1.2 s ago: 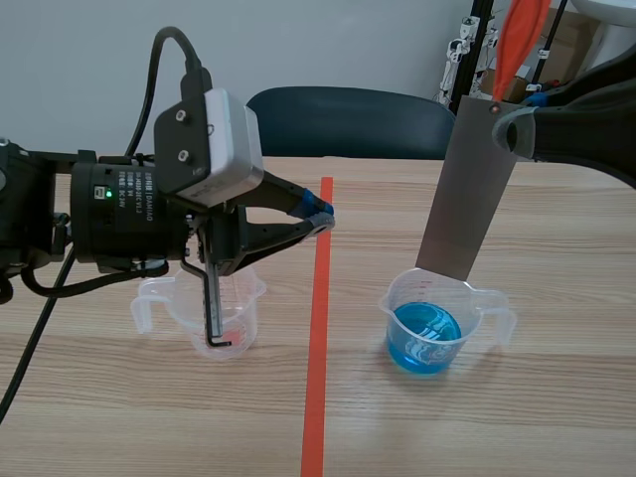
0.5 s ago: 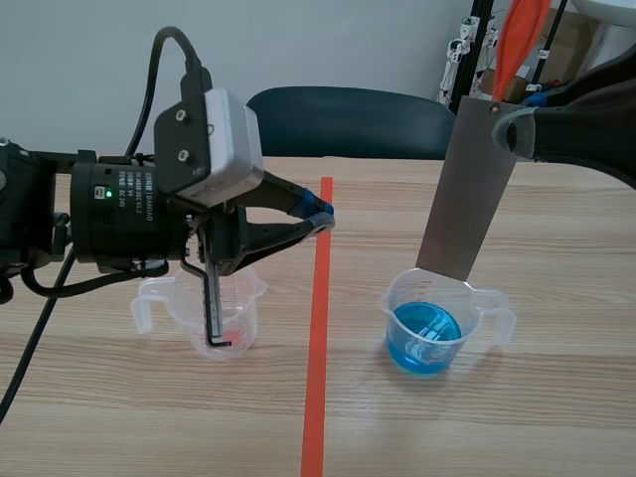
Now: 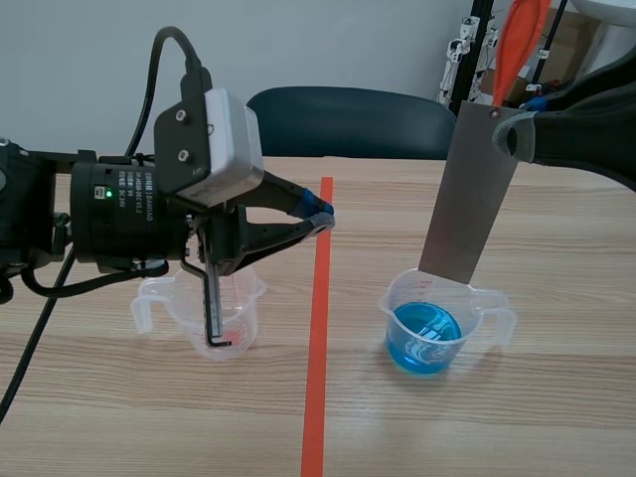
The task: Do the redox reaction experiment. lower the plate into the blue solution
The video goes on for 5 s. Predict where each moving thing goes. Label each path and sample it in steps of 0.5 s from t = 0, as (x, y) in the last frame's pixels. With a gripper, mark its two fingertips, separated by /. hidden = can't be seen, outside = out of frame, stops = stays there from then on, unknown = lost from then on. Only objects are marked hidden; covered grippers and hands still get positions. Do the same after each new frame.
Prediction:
metal plate with orange handle: (478, 166) (478, 166) (478, 167) (476, 179) (474, 190) (469, 208) (463, 231) (457, 254) (451, 265) (446, 273) (443, 281)
robot's left gripper: (327, 224)/(327, 224) (327, 224)/(327, 224) (327, 224)/(327, 224) (292, 229)/(292, 229) (169, 292)/(169, 292) (106, 432)/(106, 432) outside outside outside (182, 461)/outside (180, 438)/outside
robot's right gripper: (511, 128)/(511, 127) (511, 128)/(511, 127) (511, 129)/(511, 128) (511, 132)/(511, 132) (500, 152)/(501, 151) (505, 169)/(505, 168) (488, 208)/(488, 207) (477, 222)/(477, 222) (473, 240)/(473, 239) (468, 250)/(468, 250) (464, 267)/(464, 266)

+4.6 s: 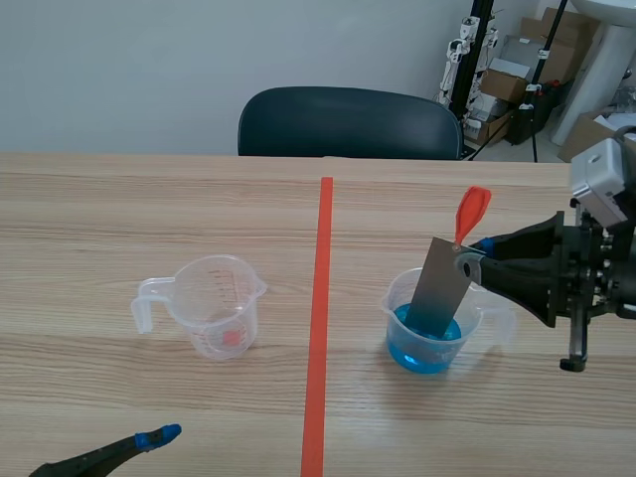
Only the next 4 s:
robot's left gripper: (180, 448)/outside (179, 437)/outside (180, 427)/outside stops
robot's right gripper: (469, 255)/(469, 254) (464, 267)/(465, 266) stops

